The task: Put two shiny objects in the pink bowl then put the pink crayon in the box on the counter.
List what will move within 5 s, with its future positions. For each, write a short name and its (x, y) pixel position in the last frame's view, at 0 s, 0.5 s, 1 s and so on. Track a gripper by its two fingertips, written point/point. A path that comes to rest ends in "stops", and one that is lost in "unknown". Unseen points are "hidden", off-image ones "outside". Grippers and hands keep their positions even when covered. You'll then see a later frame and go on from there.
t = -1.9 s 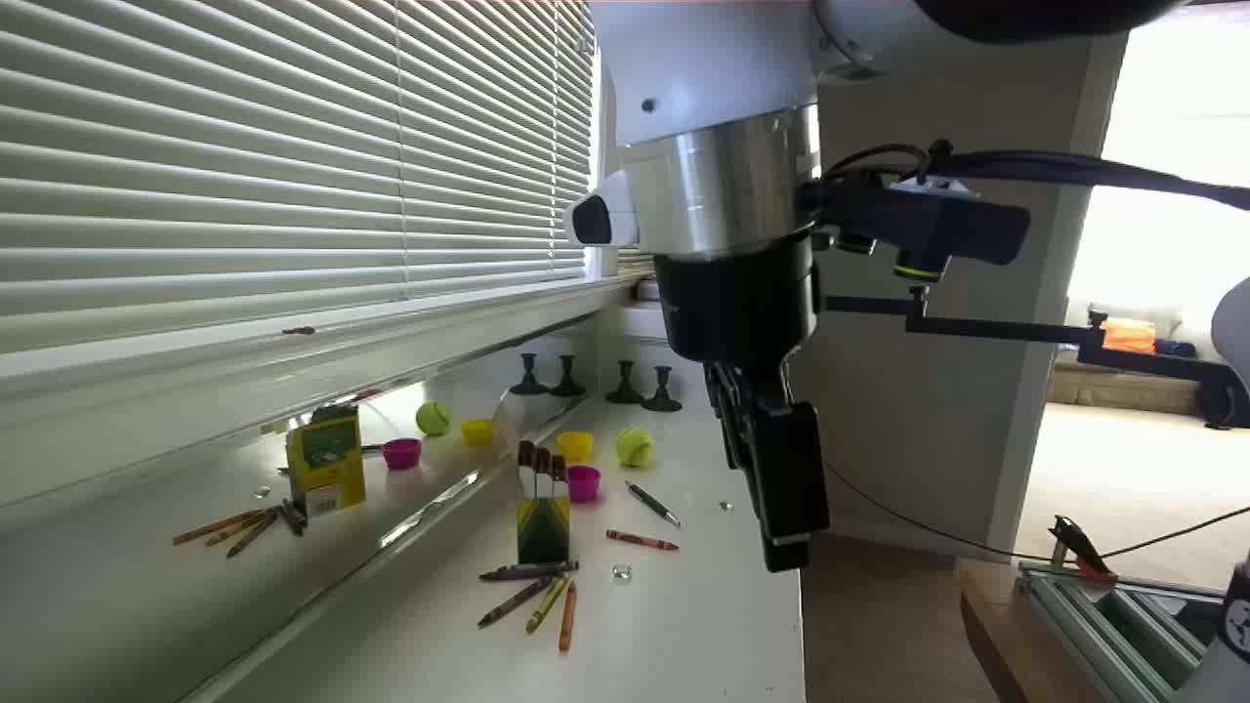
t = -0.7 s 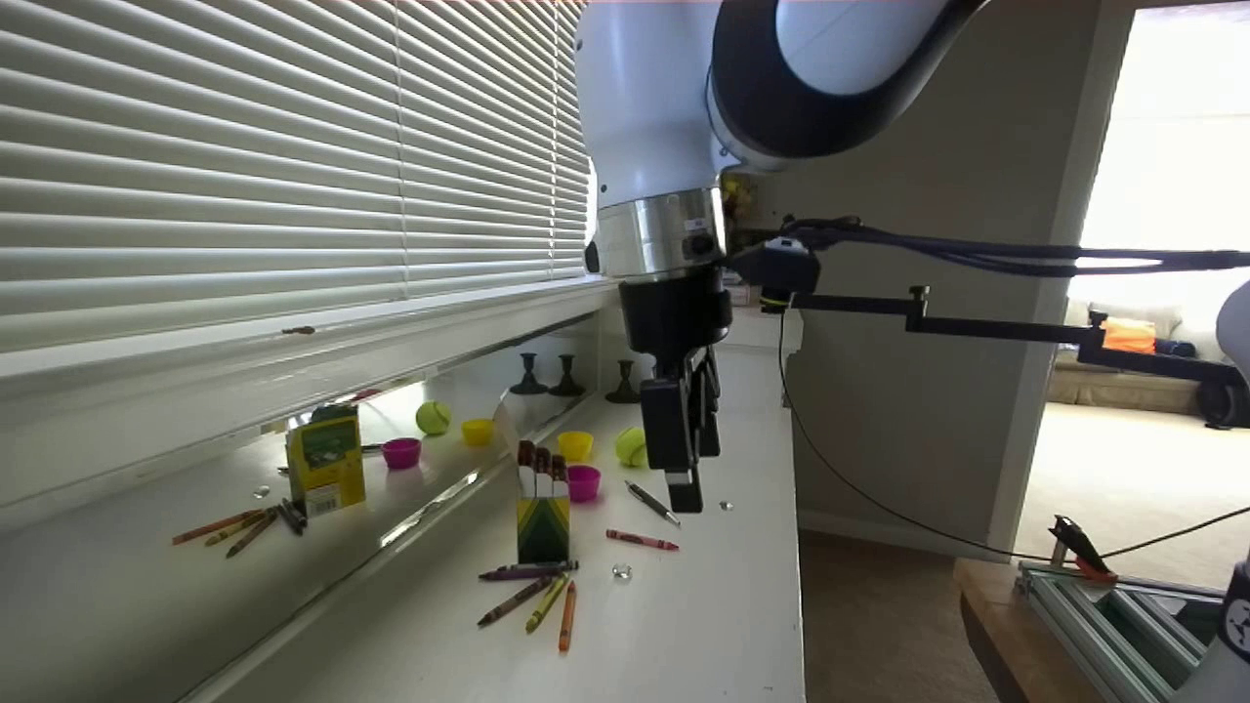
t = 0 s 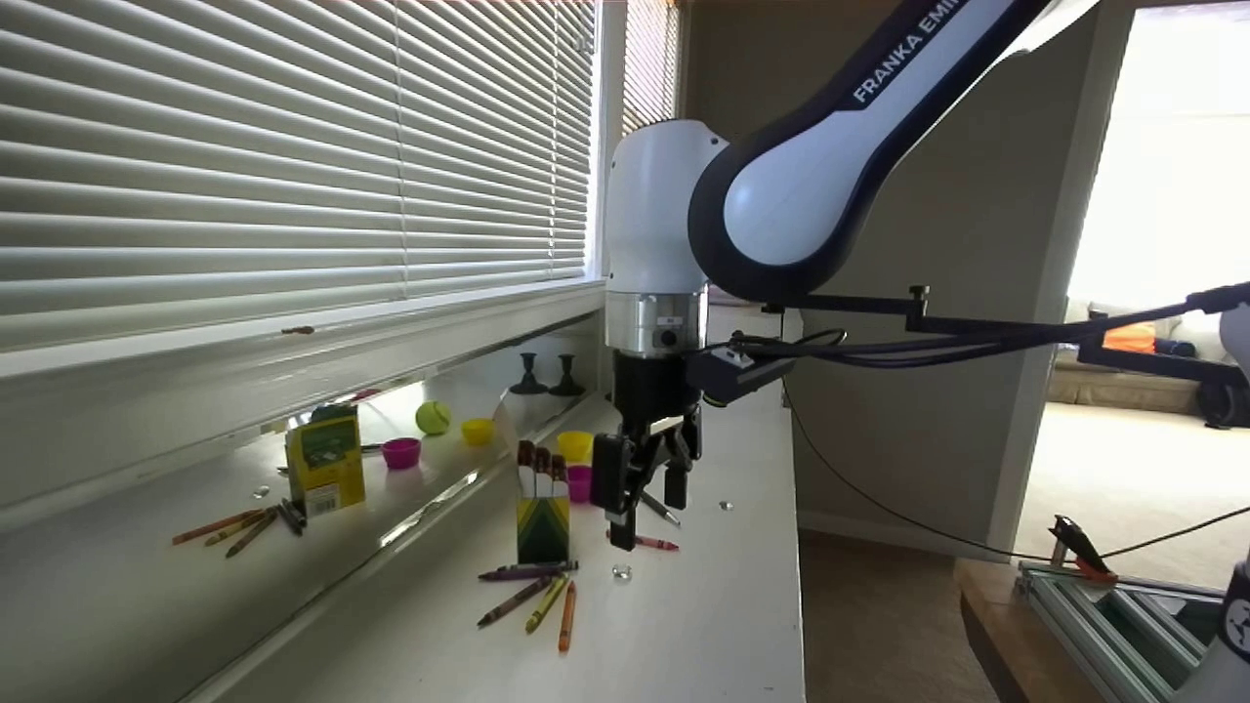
clear shiny gem: (621, 572) (621, 572) (621, 572) (621, 572) (621, 572) (621, 572) (621, 572) (621, 572) (621, 572) (621, 572) (619, 535)
gripper: (672, 505)/(624, 543) (672, 506)/(624, 543) (678, 502)/(630, 533) (672, 515)/(633, 539) (653, 533)/(627, 549) (643, 538)/(615, 555) (634, 550)/(612, 564) (632, 554)/(607, 570) (628, 562)/(612, 573) (630, 565)/(614, 577) (620, 547)/(607, 555)

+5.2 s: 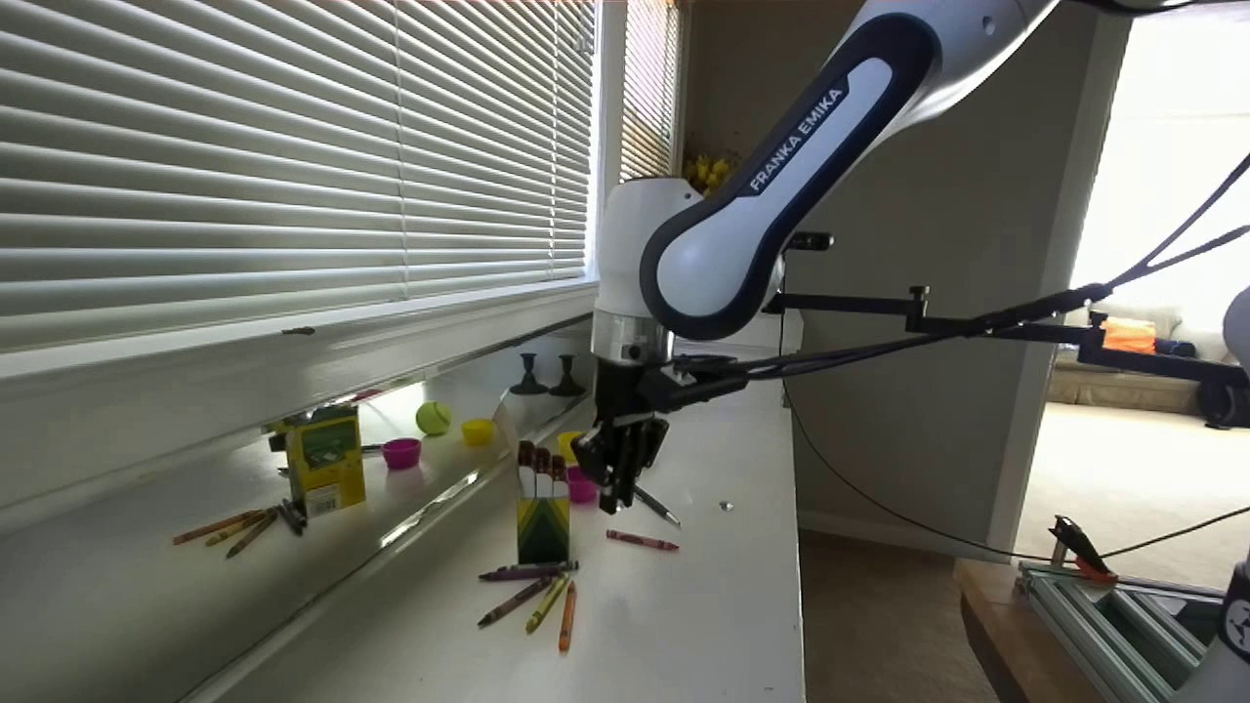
clear shiny gem: (617, 508) (645, 444) (627, 434) (609, 446) (593, 455) hidden hidden hidden hidden hidden hidden
gripper: (621, 507)/(608, 513) (652, 441)/(640, 444) (635, 433)/(621, 434) (614, 445)/(601, 446) (601, 453)/(588, 455) (594, 460)/(576, 462) (610, 460)/(564, 469) (679, 422)/(633, 441) (716, 414)/(674, 432) (725, 440)/(682, 459) (733, 442)/(690, 460)

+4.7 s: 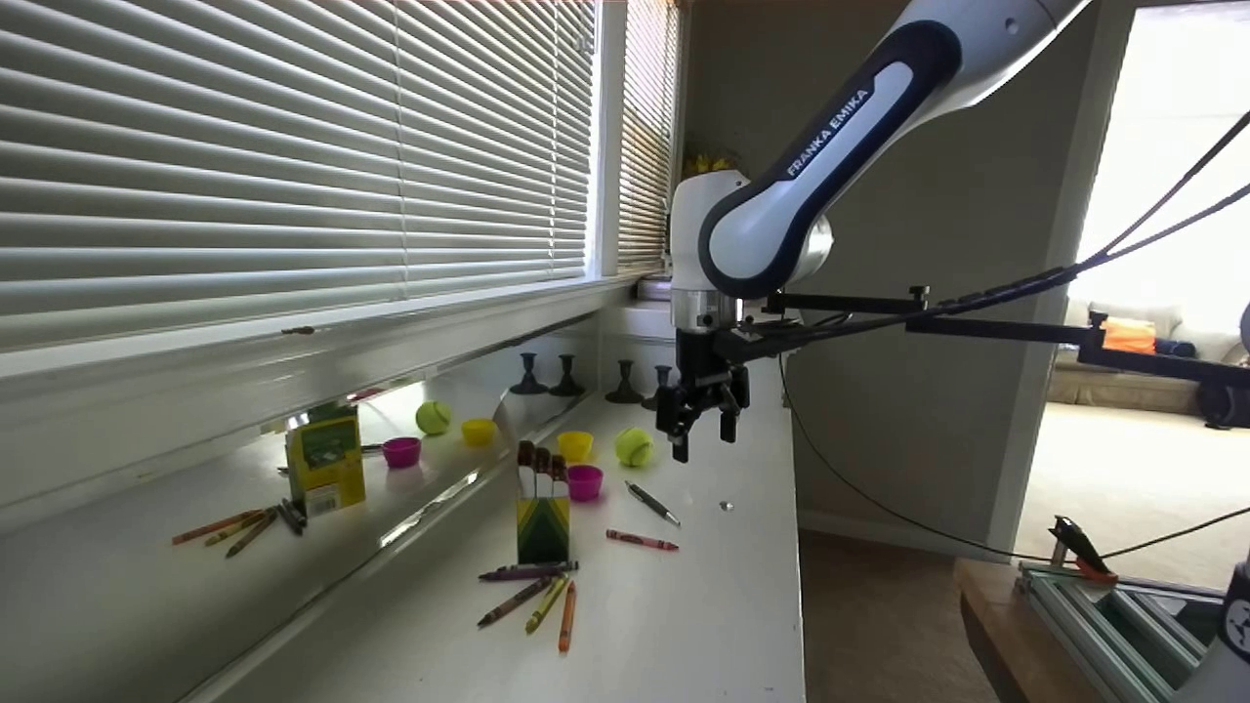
gripper: (726, 440)/(682, 459) (739, 440)/(696, 457) (755, 450)/(711, 466) (747, 464)/(703, 477) (742, 486)/(714, 495) (739, 494)/(719, 502) (737, 498)/(719, 505) (731, 503)/(722, 507) (723, 490)/(714, 494) (684, 429)/(674, 431) (642, 395)/(633, 398)

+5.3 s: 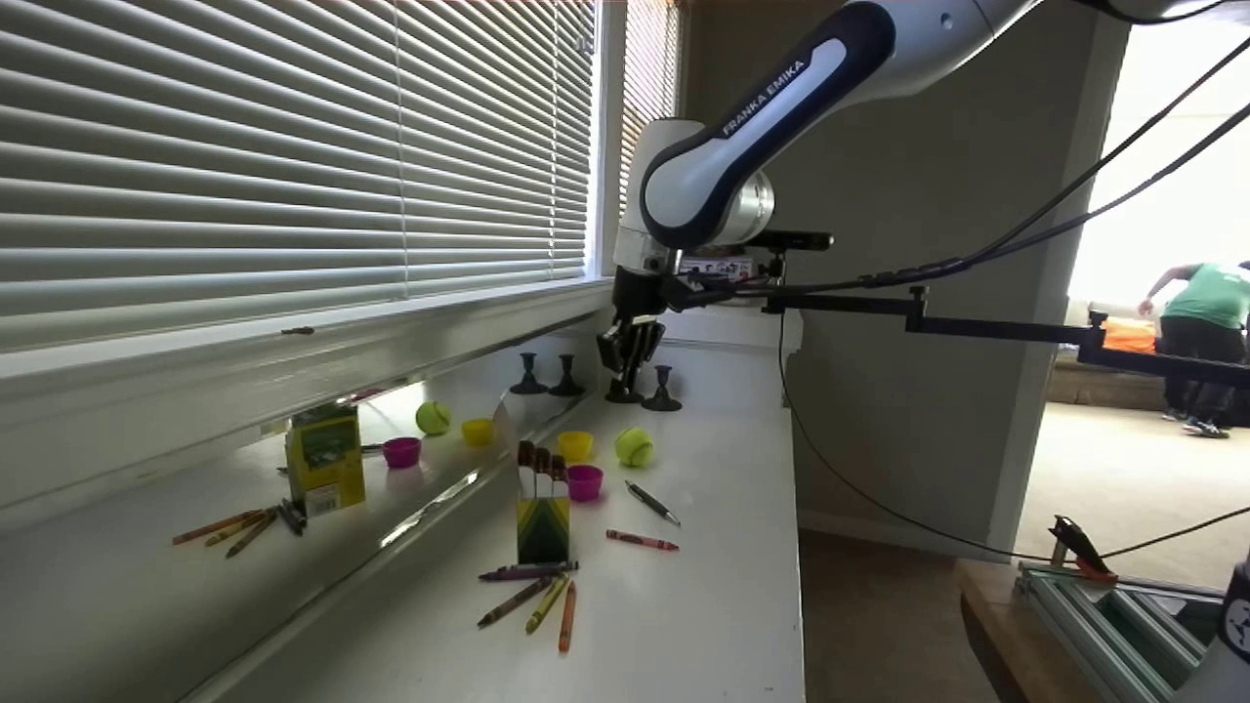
gripper: (626, 389)/(618, 393) (619, 395)/(612, 399) (616, 399)/(609, 403) (604, 413)/(596, 417) (591, 435)/(583, 439) (588, 449)/(580, 453) (594, 458)/(583, 464) (599, 437)/(569, 452) (617, 400)/(584, 416) (668, 392)/(647, 412) (693, 393)/(681, 413)

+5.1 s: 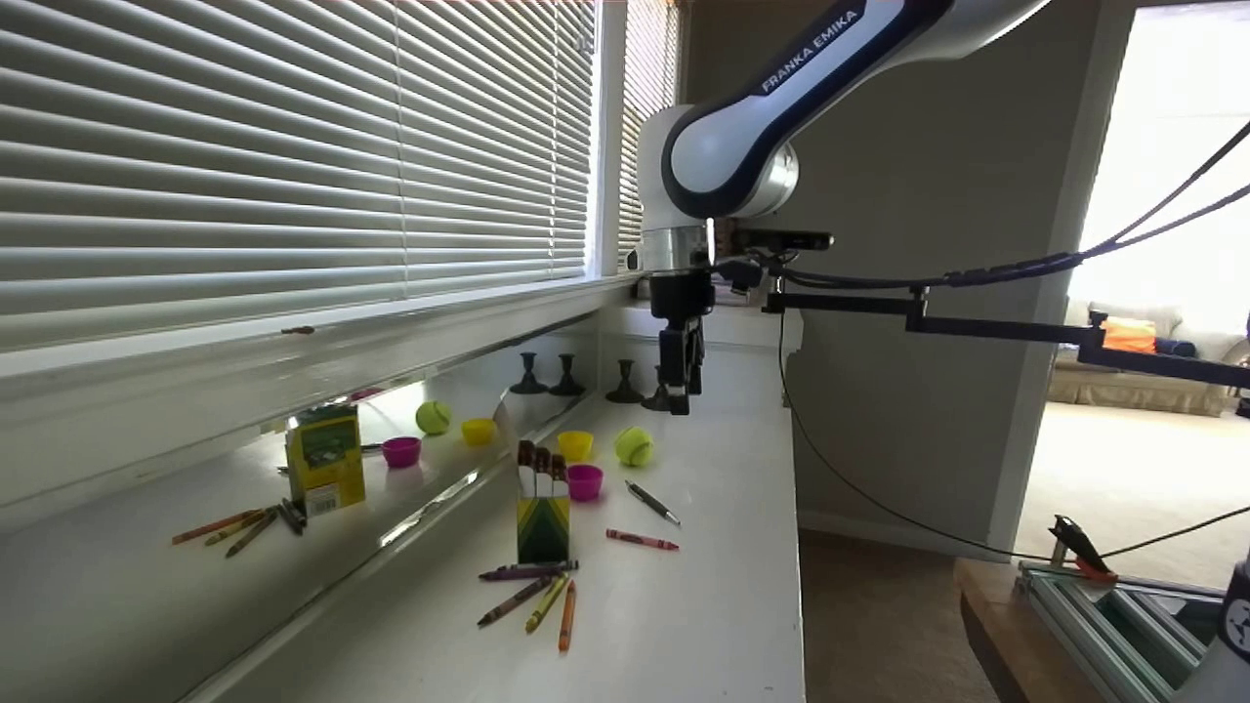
gripper: (693, 394)/(681, 414) (723, 436)/(724, 460) (749, 465)/(762, 495) (731, 463)/(739, 497) (727, 485)/(731, 526) (696, 507)/(696, 555) (700, 518)/(696, 563) (705, 515)/(698, 557) (693, 523)/(687, 558) (684, 527)/(679, 558) (673, 527)/(668, 547)

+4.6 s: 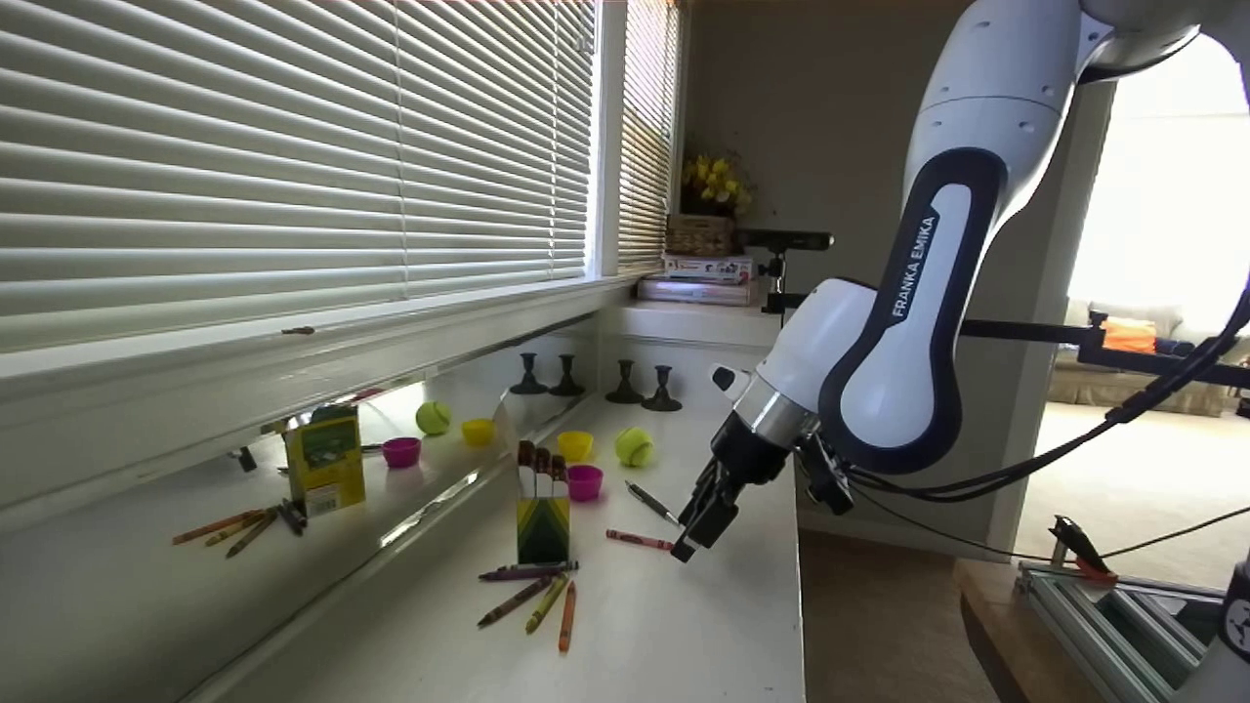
pink crayon: (643, 541) (643, 541) (643, 541) (635, 543) (629, 539) (640, 526) (641, 487) (660, 401) (665, 382) (660, 383) (632, 397)
gripper: (682, 526)/(677, 557) (671, 528)/(667, 546) (667, 536)/(663, 551) (660, 544)/(660, 548) (656, 542)/(656, 546) (669, 522)/(670, 527) (668, 475)/(669, 478) (688, 385)/(689, 386) (694, 362)/(695, 363) (695, 363)/(696, 363) (671, 378)/(670, 378)

